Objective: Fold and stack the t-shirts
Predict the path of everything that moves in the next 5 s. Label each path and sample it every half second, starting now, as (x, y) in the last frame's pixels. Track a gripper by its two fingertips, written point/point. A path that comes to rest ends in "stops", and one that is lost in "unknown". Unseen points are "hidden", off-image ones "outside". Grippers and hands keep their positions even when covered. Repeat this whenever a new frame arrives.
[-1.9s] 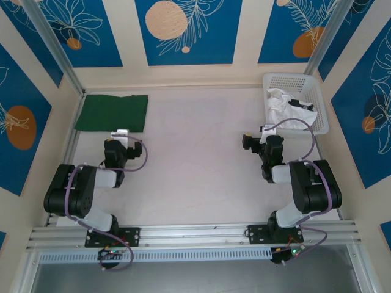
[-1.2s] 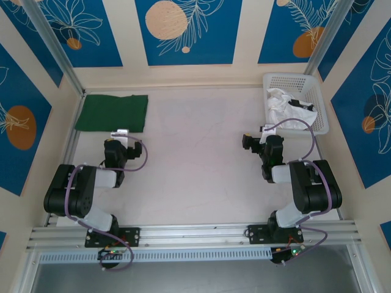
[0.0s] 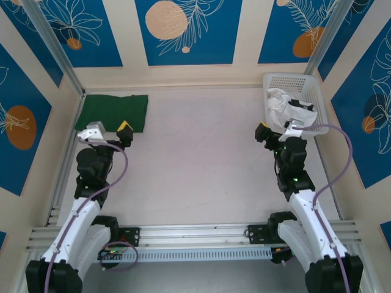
white t-shirt with black print: (290, 111) (290, 111) (290, 111) (289, 108) (284, 93) (266, 86) (218, 146) (196, 166) (196, 166) (194, 165) (184, 159)
robot's left gripper: (103, 125)/(125, 122) (141, 132)/(158, 129) (173, 134)/(192, 139) (180, 134)/(199, 143) (179, 134)/(198, 142) (175, 132)/(195, 140) (139, 128)/(163, 126) (128, 142)/(151, 138) (147, 158)/(163, 151) (156, 155)/(156, 155) (128, 136)/(128, 136)
robot's right gripper: (264, 123)/(286, 129) (278, 100)/(293, 117) (278, 91)/(291, 105) (276, 97)/(277, 98) (280, 68)/(280, 68) outside (204, 54)/(210, 55) (217, 119)/(239, 124) (238, 176)/(252, 183) (235, 178)/(235, 178) (236, 151)/(237, 151)

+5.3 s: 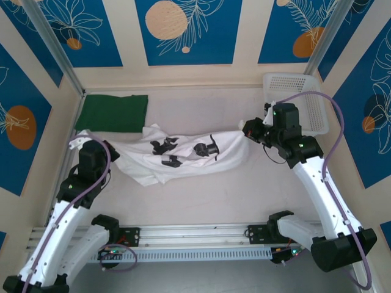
white t-shirt with black print: (178, 155) (183, 162) (185, 168) (185, 168) (185, 168) (185, 168) (185, 167) (185, 171) stops
robot's left gripper: (105, 144)/(105, 144) (94, 162)/(109, 150) (138, 138)/(158, 133) (160, 137)/(171, 136) (163, 130)/(163, 130) (151, 140)/(170, 138) (162, 139)/(162, 139) (142, 168)/(148, 167) (127, 169)/(144, 165) (162, 141)/(180, 145) (169, 148)/(170, 148)
robot's right gripper: (245, 127)/(245, 127) (240, 115)/(251, 121) (235, 143)/(247, 149) (230, 147)/(234, 148) (225, 136)/(235, 141) (205, 142)/(217, 144) (211, 145)/(211, 145) (203, 177)/(206, 176) (206, 197)/(217, 194) (225, 164)/(239, 168) (227, 165)/(242, 170)

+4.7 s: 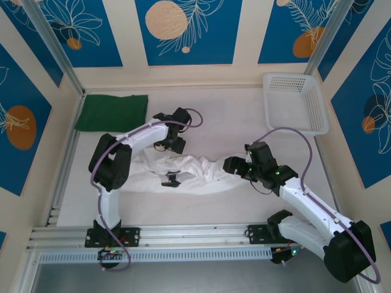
white t-shirt with black print: (185, 173) (185, 174) (185, 175) (186, 175) (187, 174) (187, 176) (187, 176) (186, 174) (185, 173) (182, 159) (181, 155)
robot's left gripper: (163, 145)/(177, 150) (164, 147)/(164, 147) (142, 162)/(142, 162) (135, 175)/(135, 175) (135, 176)/(135, 176) (132, 178)/(132, 178) (125, 182)/(125, 182) (124, 182)/(124, 182) (127, 161)/(127, 161) (143, 122)/(143, 122) (113, 89)/(133, 81)
robot's right gripper: (226, 165)/(240, 169) (225, 159)/(239, 164) (200, 156)/(213, 157) (205, 163)/(205, 163) (222, 152)/(224, 152) (226, 169)/(237, 172) (206, 153)/(220, 155) (209, 155)/(210, 155) (228, 146)/(228, 146) (233, 122)/(233, 123) (226, 97)/(241, 102)

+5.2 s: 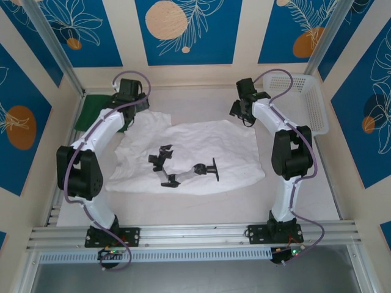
white t-shirt with black print: (181, 156) (181, 156) (181, 156) (181, 153) (180, 150) (181, 146) (181, 144) (181, 144) (181, 144) (181, 139) (180, 134)
robot's left gripper: (121, 108)/(141, 101) (154, 135)/(168, 133) (153, 139)/(166, 136) (152, 137)/(164, 134) (157, 127)/(169, 125) (154, 109)/(173, 105) (123, 168)/(142, 161) (128, 168)/(138, 162) (134, 166)/(134, 166) (136, 144)/(136, 144) (134, 130)/(144, 123)
robot's right gripper: (236, 113)/(248, 117) (231, 128)/(239, 130) (236, 127)/(244, 128) (240, 113)/(248, 115) (229, 129)/(236, 131) (226, 108)/(241, 113) (242, 165)/(256, 172) (239, 176)/(247, 181) (241, 171)/(241, 171) (234, 139)/(234, 139) (232, 128)/(240, 135)

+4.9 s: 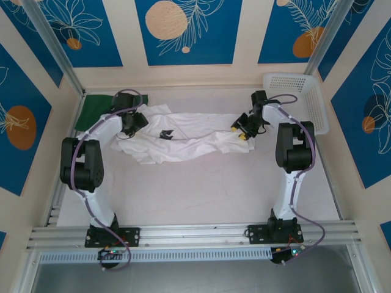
robot's left gripper: (136, 130)/(144, 124) (134, 155)/(142, 150) (139, 169)/(148, 162) (139, 169)/(147, 162) (139, 168)/(148, 162) (140, 167)/(150, 161) (140, 160)/(151, 155) (139, 158)/(150, 153) (141, 161)/(154, 155) (142, 161)/(154, 156) (144, 165)/(153, 160)
robot's right gripper: (233, 130)/(239, 136) (240, 137)/(248, 144) (244, 151)/(250, 157) (247, 150)/(250, 153) (247, 152)/(251, 155) (247, 152)/(250, 154) (248, 150)/(249, 150) (246, 146)/(250, 149) (247, 149)/(249, 151) (247, 149)/(247, 149) (246, 151)/(246, 151)

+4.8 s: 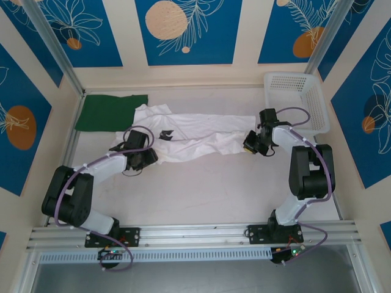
white t-shirt with black print: (181, 136) (181, 136) (181, 136) (181, 136) (181, 136) (181, 136) (181, 138) (182, 144) (181, 152) (180, 161) (180, 165)
robot's left gripper: (145, 163)/(154, 158) (143, 164)/(150, 160) (145, 164)/(149, 162) (146, 163)/(148, 162) (147, 162)/(147, 162) (147, 162)/(147, 162) (141, 157)/(141, 157) (137, 165)/(137, 165) (124, 186)/(124, 186) (111, 201)/(123, 194) (133, 158)/(142, 153)
robot's right gripper: (246, 149)/(246, 149) (246, 151)/(246, 151) (246, 149)/(247, 150) (246, 151)/(249, 153) (244, 152)/(249, 156) (244, 155)/(244, 155) (245, 148)/(245, 148) (251, 154)/(251, 154) (254, 175)/(254, 175) (255, 187)/(261, 195) (242, 158)/(252, 165)

